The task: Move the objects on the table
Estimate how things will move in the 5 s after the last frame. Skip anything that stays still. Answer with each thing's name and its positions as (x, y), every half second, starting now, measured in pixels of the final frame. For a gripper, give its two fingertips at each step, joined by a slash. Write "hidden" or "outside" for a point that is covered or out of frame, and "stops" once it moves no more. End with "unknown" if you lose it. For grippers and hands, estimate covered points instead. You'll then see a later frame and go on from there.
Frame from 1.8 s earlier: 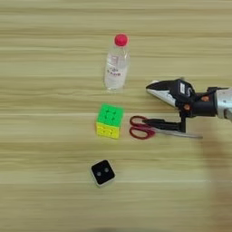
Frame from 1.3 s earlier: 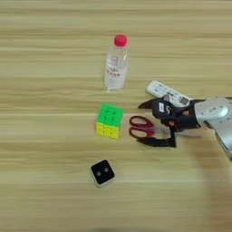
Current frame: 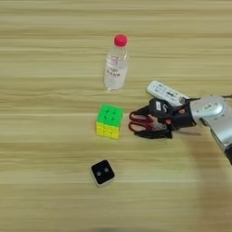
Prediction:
red-handled scissors: (161, 126) (165, 127) (173, 128) (183, 154) (187, 176) (190, 187) stops
black two-finger gripper: (133, 113)/(134, 133) (140, 118)/(140, 135) (149, 119)/(151, 136) (159, 154)/(167, 174) (164, 181)/(177, 203) (165, 191)/(181, 218) (156, 136)/(169, 175) (141, 110)/(152, 156) (115, 129)/(127, 174) (101, 147)/(116, 190) (98, 156)/(116, 197)

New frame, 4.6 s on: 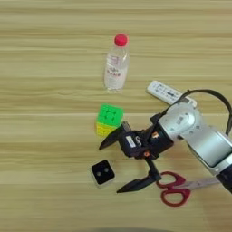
small black and silver camera: (103, 174) (103, 174) (103, 174) (102, 173) (99, 156) (106, 118) (136, 103) (153, 118) (160, 127) (161, 126) hidden
black two-finger gripper: (99, 150)/(116, 192) (97, 158)/(116, 198) (93, 163)/(107, 193) (93, 163)/(103, 186) (91, 145)/(98, 168) (101, 107)/(103, 130) (133, 93)/(131, 114) (151, 109)/(149, 128) (155, 113)/(153, 134) (149, 98)/(147, 125) (134, 96)/(132, 127)

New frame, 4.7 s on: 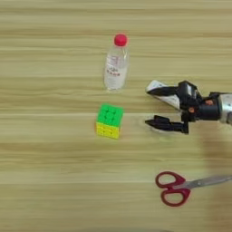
Rubik's cube: (109, 121) (109, 121) (109, 121) (109, 122) (109, 121) (115, 105) (149, 88) (185, 88) (210, 95) (202, 121) (194, 130)
black two-finger gripper: (146, 92)/(145, 122) (126, 99)/(123, 130) (110, 104)/(104, 137) (107, 106)/(100, 135) (107, 107)/(101, 131) (115, 89)/(106, 114) (151, 72)/(139, 96) (187, 72)/(173, 95) (212, 79)/(198, 102) (202, 105)/(192, 130) (193, 115)/(187, 142)

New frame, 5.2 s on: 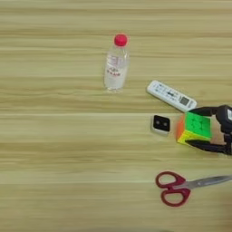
clear water bottle with red cap: (117, 64) (117, 64) (117, 64) (117, 64) (117, 64) (117, 64) (113, 65) (98, 73) (93, 97) (95, 130) (94, 132)
black two-finger gripper: (188, 111)/(185, 141) (177, 67)/(164, 97) (158, 45)/(138, 70) (140, 48)/(116, 67) (131, 52)/(107, 69) (126, 51)/(103, 65) (119, 52)/(103, 65) (104, 57)/(89, 76) (98, 79)/(86, 105) (96, 110)/(90, 142) (95, 112)/(89, 143)

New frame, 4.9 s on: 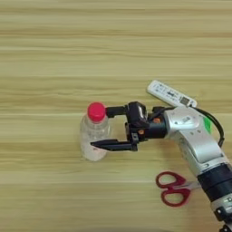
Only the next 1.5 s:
clear water bottle with red cap: (95, 132) (89, 130) (82, 127) (75, 124)
black two-finger gripper: (96, 112)/(90, 144) (89, 111)/(83, 140) (82, 109)/(76, 137) (75, 107)/(69, 134)

